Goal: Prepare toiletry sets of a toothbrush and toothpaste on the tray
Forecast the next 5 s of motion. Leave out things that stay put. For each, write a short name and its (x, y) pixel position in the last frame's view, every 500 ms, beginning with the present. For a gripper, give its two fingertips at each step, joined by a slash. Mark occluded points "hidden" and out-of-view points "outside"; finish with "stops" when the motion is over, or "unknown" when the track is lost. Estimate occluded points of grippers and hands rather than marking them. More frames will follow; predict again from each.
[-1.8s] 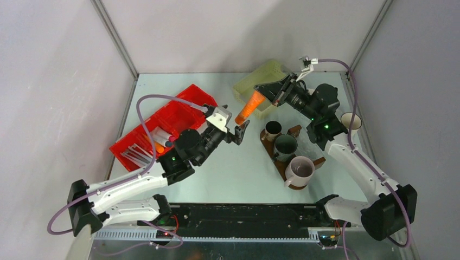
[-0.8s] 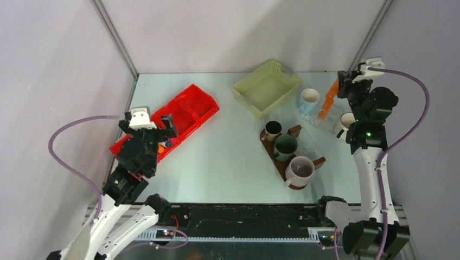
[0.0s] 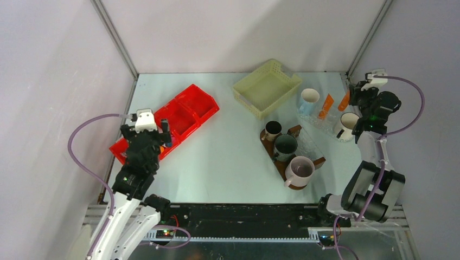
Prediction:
orange toothpaste tube: (345, 101) (341, 103) (339, 105) (336, 107) (333, 109) (332, 110) (332, 110) (332, 110) (332, 110) hidden hidden
robot's left gripper: (137, 127)/(162, 123) (138, 127)/(162, 124) (138, 127)/(163, 124) (138, 127)/(162, 123) (138, 127)/(163, 124) (138, 128)/(162, 124) (139, 128)/(163, 124) (149, 134)/(171, 127) (155, 140)/(173, 131) (159, 143)/(171, 134) (163, 144)/(172, 136)
robot's right gripper: (352, 84)/(352, 84) (346, 88)/(346, 88) (343, 90)/(343, 90) (341, 92)/(341, 92) (337, 96)/(338, 96) (335, 98)/(339, 97) (345, 87)/(355, 85) (339, 79)/(353, 80) (304, 84)/(319, 83) (294, 86)/(313, 83) (296, 86)/(318, 84)

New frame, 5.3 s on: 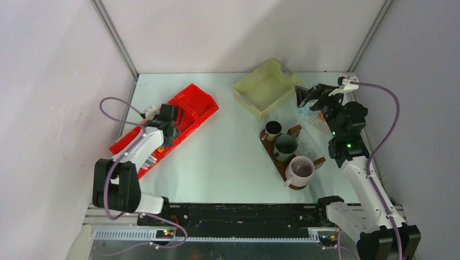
white toothpaste tube with dark cap: hidden hidden hidden hidden hidden (149, 116) (178, 103) (208, 101) (231, 108) (237, 112) (253, 106)
robot's left gripper: (163, 143)/(172, 136) (160, 145)/(166, 139) (163, 148)/(169, 142) (165, 148)/(169, 144) (157, 143)/(161, 139) (153, 133)/(158, 130) (175, 120)/(180, 120) (200, 119)/(206, 122) (218, 124)/(223, 128) (222, 125)/(227, 129) (213, 118)/(233, 133)
robot's right gripper: (297, 86)/(318, 84) (296, 86)/(318, 84) (296, 86)/(318, 84) (296, 87)/(317, 84) (291, 90)/(311, 85) (275, 95)/(291, 88) (255, 96)/(268, 88) (246, 94)/(256, 91) (241, 90)/(249, 92) (244, 91)/(245, 91) (257, 86)/(257, 86)

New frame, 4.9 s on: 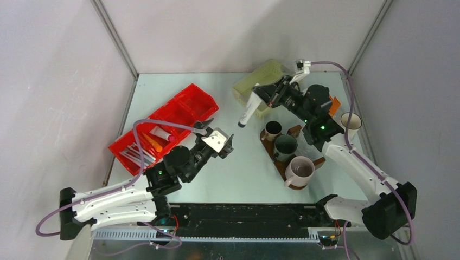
white toothpaste tube with dark cap: (250, 107) (280, 105) (300, 114) (303, 125) stops
robot's left gripper: (214, 119)/(233, 133) (189, 117)/(213, 126) (150, 124)/(174, 121) (140, 133)/(163, 126) (139, 132)/(162, 125) (139, 132)/(162, 125) (139, 132)/(162, 125) (138, 131)/(161, 124) (141, 133)/(163, 124) (151, 139)/(167, 131) (153, 144)/(165, 136)
robot's right gripper: (254, 87)/(254, 87) (285, 85)/(285, 85) (301, 102)/(301, 102) (306, 113)/(306, 113) (307, 113)/(307, 113) (307, 115)/(307, 115) (306, 117)/(307, 117) (305, 116)/(307, 116) (308, 109)/(323, 107) (312, 106)/(330, 106) (315, 107)/(335, 108)

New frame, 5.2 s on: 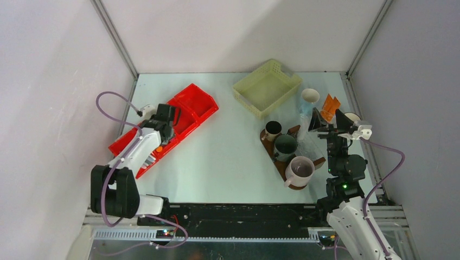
orange toothpaste tube: (152, 142) (152, 142) (155, 140) (156, 140) hidden (162, 108) (183, 107) (221, 104) (245, 113) (251, 115) (251, 117)
robot's left gripper: (153, 145)/(164, 138) (156, 147)/(165, 141) (156, 146)/(165, 139) (158, 146)/(163, 141) (158, 143)/(162, 139) (158, 131)/(162, 127) (181, 117)/(188, 117) (211, 115)/(217, 118) (231, 120)/(236, 124) (236, 122)/(240, 125) (237, 122)/(241, 125)
robot's right gripper: (315, 107)/(336, 108) (315, 107)/(336, 109) (315, 108)/(336, 109) (314, 108)/(336, 109) (313, 108)/(335, 109) (305, 108)/(328, 106) (294, 106)/(316, 99) (278, 107)/(297, 99) (271, 100)/(287, 96) (260, 96)/(274, 94) (254, 100)/(261, 101)

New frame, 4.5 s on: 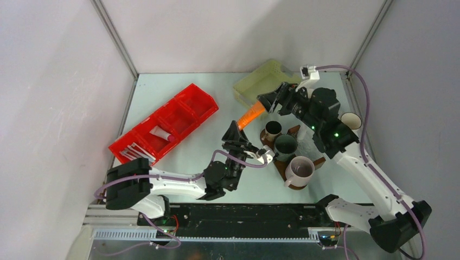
orange toothpaste tube: (251, 116) (251, 117) (254, 118) (263, 116) (290, 116) (309, 126) (313, 133) (312, 136) (311, 138) (310, 139) (309, 140)
robot's left gripper: (236, 122)/(240, 125) (237, 122)/(241, 126) (238, 123)/(242, 126) (231, 120)/(246, 130) (221, 119)/(240, 131) (193, 115)/(216, 123) (160, 115)/(184, 114) (141, 119)/(164, 113) (140, 121)/(163, 114) stops
robot's right gripper: (258, 96)/(272, 95) (254, 101)/(260, 101) (256, 102)/(256, 102) (270, 95)/(270, 95) (299, 95)/(299, 95) (317, 112)/(317, 112) (321, 121)/(321, 121) (319, 124)/(319, 124) (318, 125)/(318, 125) (316, 127)/(316, 127) (313, 127)/(313, 127)

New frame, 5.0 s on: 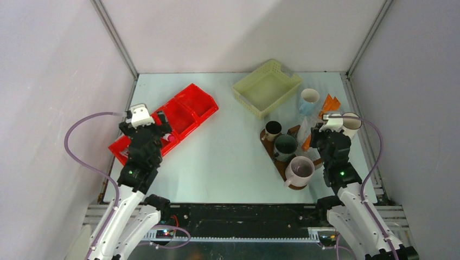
white toothpaste tube with pink cap: (162, 134) (162, 134) (162, 134) (162, 134) (162, 134) hidden hidden hidden hidden (194, 105) (234, 110)
robot's left gripper: (137, 121)/(160, 114) (136, 122)/(159, 114) (136, 122)/(160, 115) (141, 128)/(162, 118) (149, 141)/(162, 129) (156, 144)/(167, 132) (161, 147)/(169, 138) (161, 142)/(165, 137) (165, 128)/(170, 124) (192, 121)/(199, 121) (226, 123)/(232, 127)
robot's right gripper: (312, 128)/(313, 127) (311, 127)/(312, 127) (310, 126)/(317, 126) (314, 123)/(335, 124) (326, 123)/(352, 128) (328, 123)/(354, 129) (327, 124)/(353, 128) (326, 124)/(352, 128) (324, 123)/(349, 127) (315, 120)/(341, 117) (294, 119)/(313, 113)

